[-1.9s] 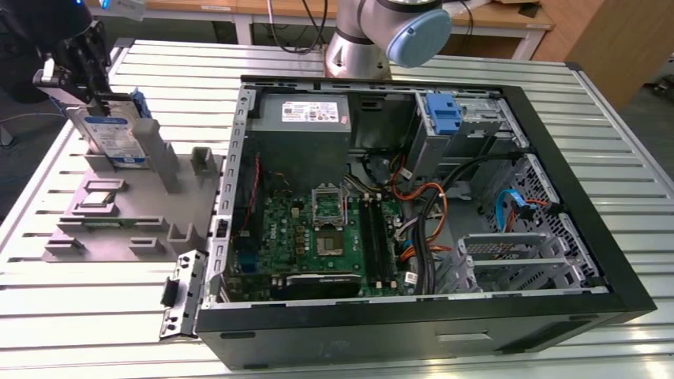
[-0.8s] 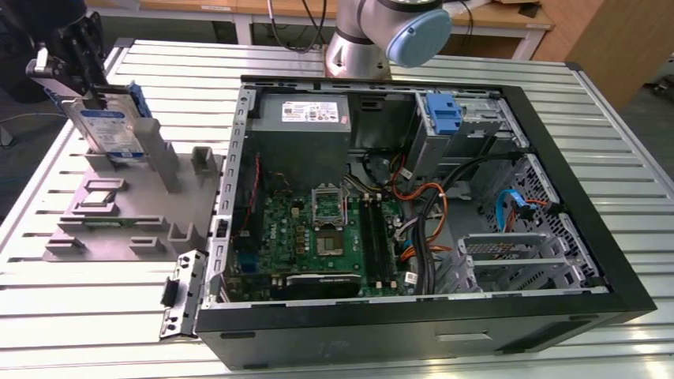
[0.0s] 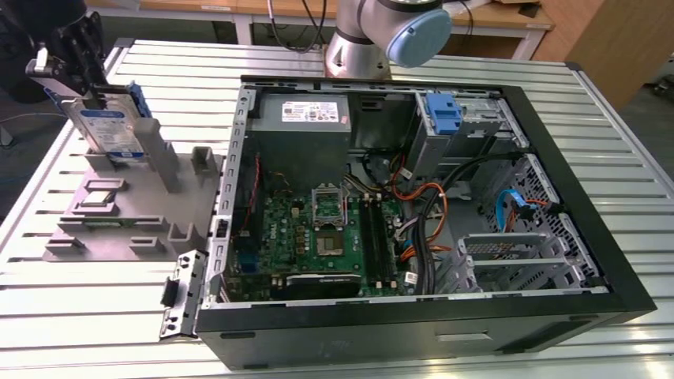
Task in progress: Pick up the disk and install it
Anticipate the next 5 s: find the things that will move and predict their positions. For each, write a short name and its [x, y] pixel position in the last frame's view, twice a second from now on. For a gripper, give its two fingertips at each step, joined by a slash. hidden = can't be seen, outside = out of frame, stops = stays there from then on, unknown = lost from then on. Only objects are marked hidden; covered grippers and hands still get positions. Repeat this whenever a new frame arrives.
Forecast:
gripper: [104, 96]/[97, 108] [104, 95]/[97, 108] [101, 90]/[94, 102] [99, 87]/[92, 99] stops

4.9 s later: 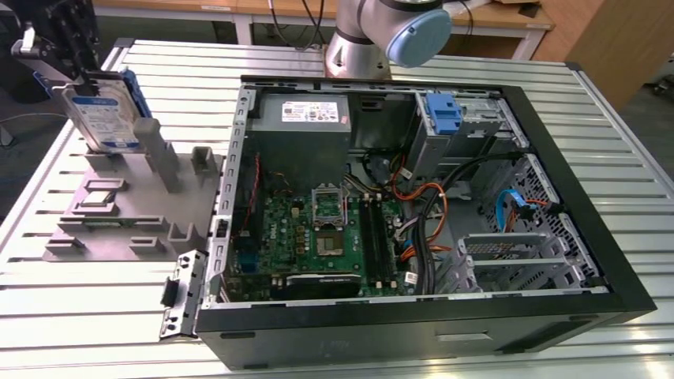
hard disk in blue caddy: [104, 115] [104, 113] [103, 112] [102, 111] [100, 108] [99, 105] [97, 102] [96, 100] stops
gripper: [97, 82]/[89, 95] [96, 82]/[89, 94] [96, 81]/[89, 93] [94, 78]/[87, 90] [92, 74]/[85, 87] [90, 71]/[83, 83] [89, 68]/[81, 80] [87, 65]/[79, 78] stops

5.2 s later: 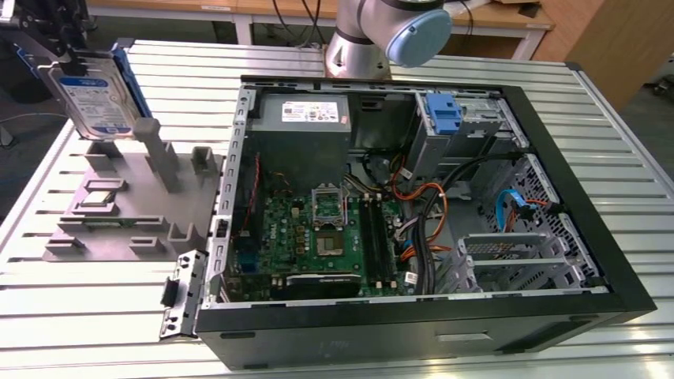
hard disk in blue caddy: [95, 97] [94, 96] [93, 95] [93, 94] [92, 92] [91, 90] [90, 89] stops
gripper: [85, 62]/[77, 74] [85, 61]/[77, 73] [84, 59]/[76, 71] [83, 58]/[75, 71] [82, 57]/[74, 69] [81, 54]/[72, 66] [79, 52]/[71, 64] [78, 50]/[70, 62] stops

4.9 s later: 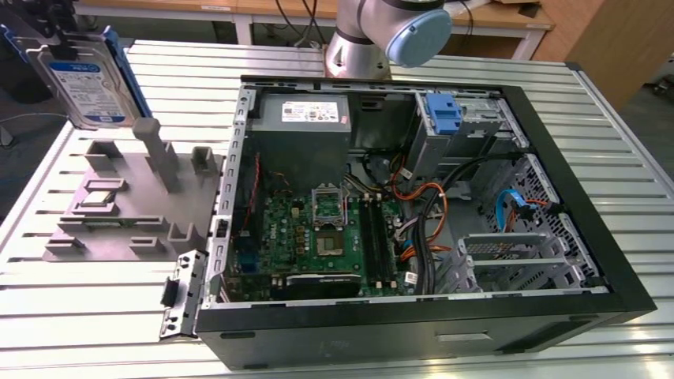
hard disk in blue caddy: [88, 84] [87, 82] [87, 81] [86, 79] [84, 77] [83, 74] [82, 72] [81, 69] stops
gripper: [77, 47]/[68, 59] [76, 45]/[67, 57] [75, 44]/[66, 56] [74, 42]/[65, 54] [72, 39]/[64, 51] [71, 36]/[62, 48] [69, 33]/[60, 45] [68, 30]/[58, 42] stops

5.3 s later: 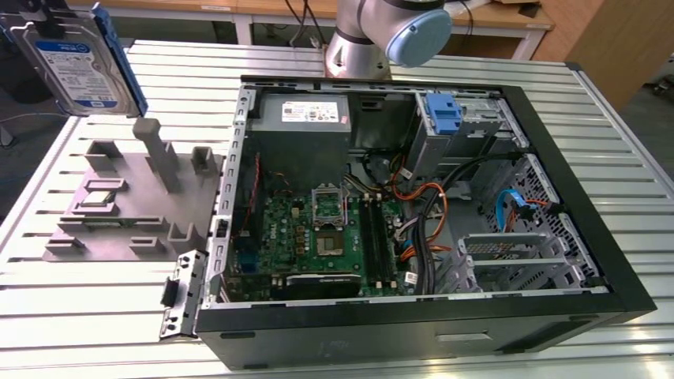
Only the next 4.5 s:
hard disk in blue caddy: [78, 65] [76, 62] [74, 58] [73, 55] [70, 50] [65, 43] [61, 36] [57, 29] [53, 21] [53, 19]
gripper: [65, 25]/[55, 38] [65, 25]/[55, 37] [63, 22]/[53, 34] [59, 14]/[49, 26] [54, 7]/[44, 19] outside/[39, 10] outside outside outside outside

